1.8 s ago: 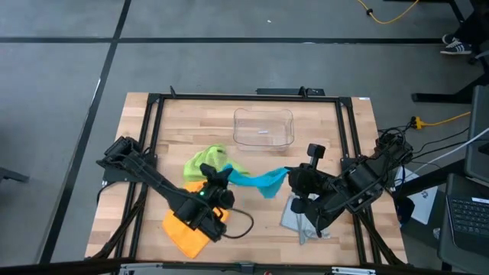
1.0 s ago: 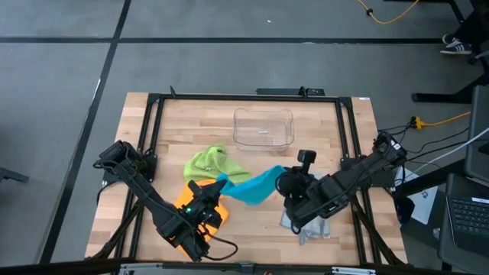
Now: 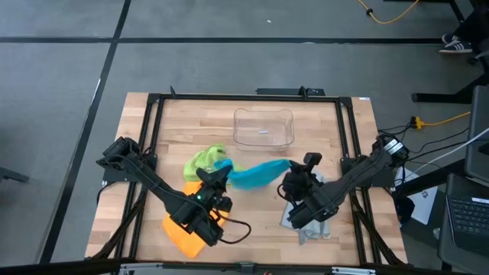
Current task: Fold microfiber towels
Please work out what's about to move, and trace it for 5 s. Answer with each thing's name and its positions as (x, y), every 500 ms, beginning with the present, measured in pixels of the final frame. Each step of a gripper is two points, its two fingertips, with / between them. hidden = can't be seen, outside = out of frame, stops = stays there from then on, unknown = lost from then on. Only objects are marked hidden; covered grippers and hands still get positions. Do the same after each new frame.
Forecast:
blue microfiber towel: (254, 174) (256, 169) (253, 184) (252, 196) (251, 193) (249, 188) (249, 186) stops
robot's left gripper: (232, 165)/(232, 165) (230, 165)/(230, 165) (227, 192)/(227, 192) (226, 219)/(226, 219) (226, 197)/(226, 197) (219, 176)/(219, 177) (219, 167)/(220, 172) (218, 159)/(221, 164) (217, 159)/(220, 165) (217, 154)/(220, 161) (216, 147)/(217, 154)
robot's right gripper: (290, 161)/(290, 161) (294, 157)/(294, 157) (292, 200)/(292, 200) (296, 217)/(296, 217) (285, 189)/(285, 189) (285, 176)/(286, 173) (284, 178)/(286, 171) (284, 178)/(286, 172) (277, 181)/(280, 174) (273, 180)/(276, 174) (269, 179)/(272, 173)

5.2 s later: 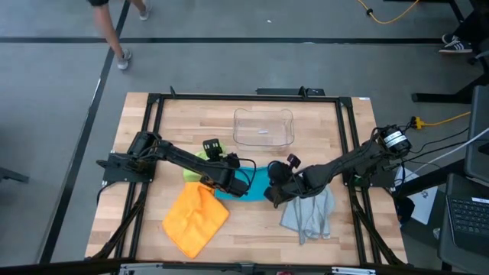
robot's right gripper: (268, 175)/(272, 169) (264, 179)/(267, 173) (264, 177)/(266, 171) (261, 167)/(265, 162) (261, 169)/(265, 164) (253, 173)/(256, 168) (265, 193)/(268, 187) (267, 200)/(270, 194) (270, 197)/(271, 191) (281, 186)/(283, 180) (268, 212)/(269, 206)

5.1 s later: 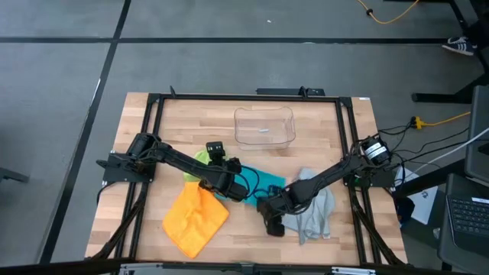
green microfiber towel: (214, 165) (214, 165) (214, 165) (214, 165) (214, 165) (214, 165) (214, 165) (214, 165) (214, 165) (220, 161) (223, 160)
orange microfiber towel: (195, 218) (195, 218) (195, 218) (195, 218) (195, 218) (195, 218) (195, 218) (194, 218) (194, 218) (184, 182) (182, 168)
gray microfiber towel: (309, 206) (309, 206) (311, 206) (322, 192) (323, 188) (322, 187) (320, 185) stops
robot's left gripper: (220, 148)/(221, 155) (220, 149)/(221, 156) (215, 158)/(216, 164) (214, 159)/(215, 166) (214, 160)/(216, 167) (214, 165)/(216, 172) (211, 169)/(215, 176) (208, 202)/(213, 208) (193, 195)/(199, 200) (187, 144)/(191, 149) (192, 144)/(199, 147)
robot's right gripper: (265, 221)/(265, 214) (272, 230)/(270, 223) (289, 228)/(289, 221) (317, 194)/(320, 189) (323, 174)/(327, 169) (314, 166)/(315, 160) (319, 157)/(323, 151) stops

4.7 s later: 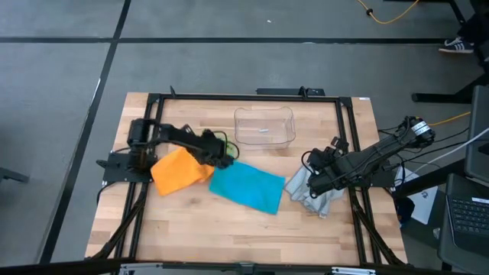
robot's left gripper: (184, 136)/(188, 141) (217, 156)/(224, 161) (268, 191)/(271, 198) (277, 208)/(277, 216) (273, 208)/(273, 216) (271, 207)/(271, 214) (271, 210)/(271, 210) (264, 216)/(264, 216) stops
robot's right gripper: (319, 159)/(323, 153) (322, 158)/(325, 151) (322, 159)/(326, 153) (321, 159)/(325, 153) (321, 160)/(325, 153) (320, 160)/(324, 154) (317, 162)/(321, 156) (302, 175)/(303, 168) (288, 206)/(285, 199) (277, 212)/(274, 206) (273, 211)/(270, 205)

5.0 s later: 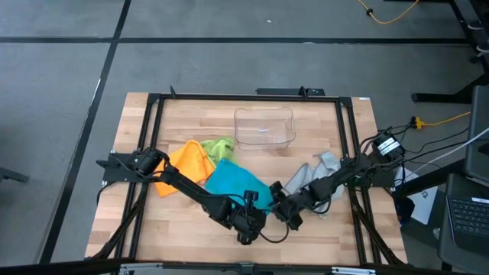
blue microfiber towel: (241, 191) (242, 199) (244, 208) (245, 215) (240, 212) (235, 211) (232, 209) (229, 208) stops
robot's left gripper: (260, 216)/(260, 216) (259, 221)/(259, 221) (266, 234)/(266, 234) (263, 239)/(263, 239) (250, 225)/(250, 225) (237, 217)/(237, 217) (227, 212)/(227, 212) (219, 208)/(219, 209) (215, 208)/(215, 208) (216, 206)/(216, 206) (219, 204)/(219, 204)
robot's right gripper: (273, 211)/(270, 205) (273, 209)/(272, 208) (279, 216)/(279, 215) (276, 219)/(276, 219) (264, 214)/(264, 214) (249, 210)/(249, 210) (241, 205)/(241, 205) (238, 202)/(236, 198) (242, 213)/(238, 204) (243, 217)/(239, 208) (236, 219)/(232, 209)

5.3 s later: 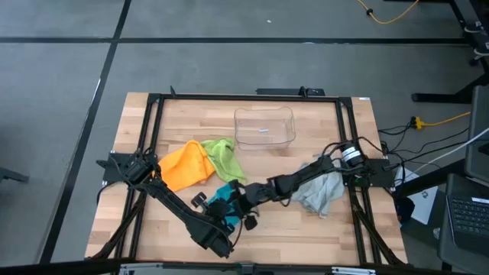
robot's left gripper: (219, 206)/(219, 206) (218, 209)/(218, 209) (219, 211)/(219, 211) (213, 213)/(213, 213) (219, 203)/(219, 203) (217, 205)/(217, 205) (216, 206)/(216, 206) (218, 205)/(218, 205) (218, 200)/(220, 203) (215, 201)/(218, 206) (210, 210)/(212, 215)
robot's right gripper: (225, 216)/(221, 208) (221, 215)/(218, 207) (224, 214)/(222, 207) (224, 214)/(221, 207) (223, 214)/(221, 207) (233, 196)/(231, 188) (270, 189)/(270, 181) (275, 198)/(275, 192) (268, 207)/(268, 195) (252, 235)/(248, 221) (249, 245)/(242, 234)

